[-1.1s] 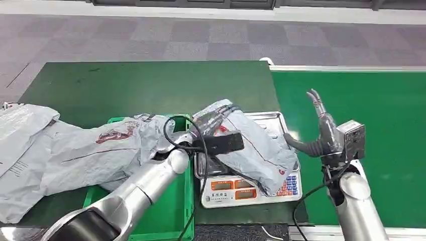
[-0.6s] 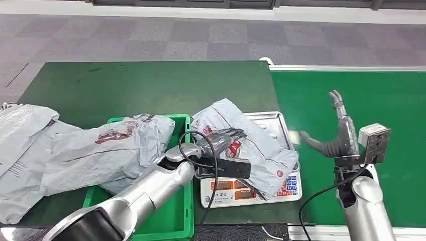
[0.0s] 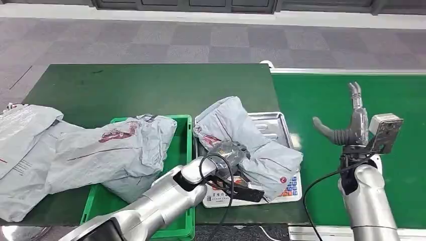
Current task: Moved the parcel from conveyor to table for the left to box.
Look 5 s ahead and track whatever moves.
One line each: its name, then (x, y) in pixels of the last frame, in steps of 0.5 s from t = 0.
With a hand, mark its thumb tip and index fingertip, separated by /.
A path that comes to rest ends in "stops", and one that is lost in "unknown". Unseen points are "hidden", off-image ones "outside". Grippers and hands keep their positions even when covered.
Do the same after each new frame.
grey plastic mailer parcel: (247, 146) (245, 135) (238, 87) (180, 78) (124, 100) (82, 124) (100, 150) (114, 172) stops
left robot hand: (244, 177)/(250, 155) (246, 152)/(248, 135) (236, 98)/(232, 81) (188, 91)/(179, 74) (135, 111)/(122, 97) (94, 127)/(77, 112) (107, 127)/(79, 100) (129, 130)/(99, 93) (181, 133)/(175, 92) (206, 98)/(184, 50) (236, 97)/(215, 54)
right robot hand: (314, 118)/(351, 83) (314, 118)/(348, 83) (313, 122)/(345, 88) (316, 135)/(349, 102) (321, 140)/(354, 107) (324, 144)/(358, 111) (323, 141)/(357, 108) (321, 139)/(356, 105) (315, 132)/(348, 97) (288, 108)/(316, 72) (252, 101)/(275, 64)

